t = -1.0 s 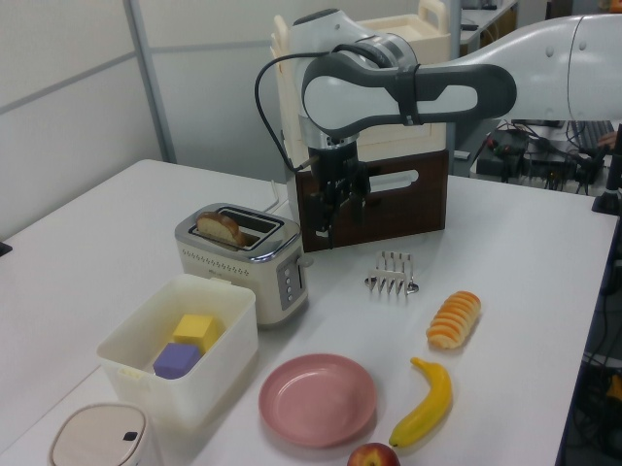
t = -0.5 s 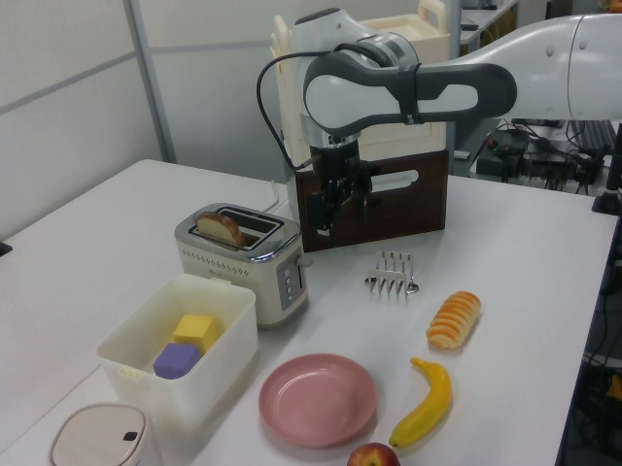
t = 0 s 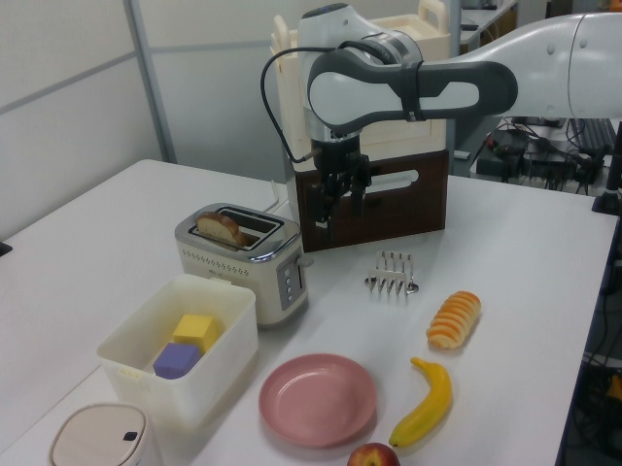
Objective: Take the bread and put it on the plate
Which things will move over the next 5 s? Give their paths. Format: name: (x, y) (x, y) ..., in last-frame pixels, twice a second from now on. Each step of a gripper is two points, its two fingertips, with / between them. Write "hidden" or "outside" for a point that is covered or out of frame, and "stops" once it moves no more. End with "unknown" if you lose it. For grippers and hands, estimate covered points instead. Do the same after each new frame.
slice of bread: (224, 249) (224, 249) (224, 249) (224, 249) (224, 249) (224, 249) (224, 248) (221, 216) (231, 168) (292, 276) (308, 338)
gripper: (357, 214)/(328, 237) (356, 208)/(327, 229) (340, 193)/(310, 214) (304, 174)/(273, 193) (278, 194)/(248, 213) (248, 216)/(217, 235) (231, 220)/(216, 231) (220, 192)/(216, 194) (233, 134)/(229, 135) (281, 240)/(277, 242) (296, 308)/(293, 310)

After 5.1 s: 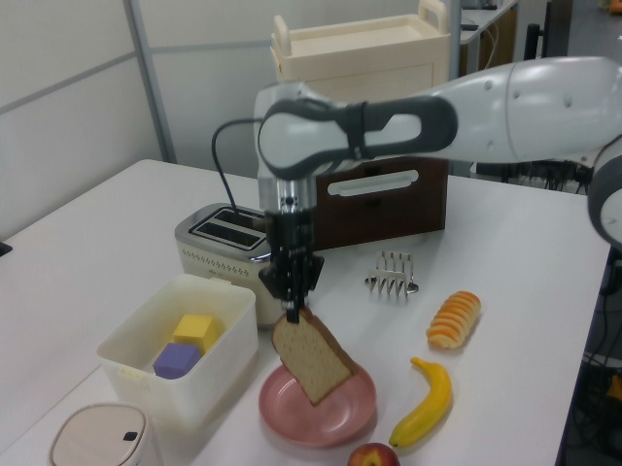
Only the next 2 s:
slice of bread: (313, 355) (310, 395) (328, 410) stops
gripper: (298, 320)/(294, 322) (302, 352)/(287, 360) (328, 274)/(298, 299) (348, 207)/(320, 231) (370, 183)/(345, 206)

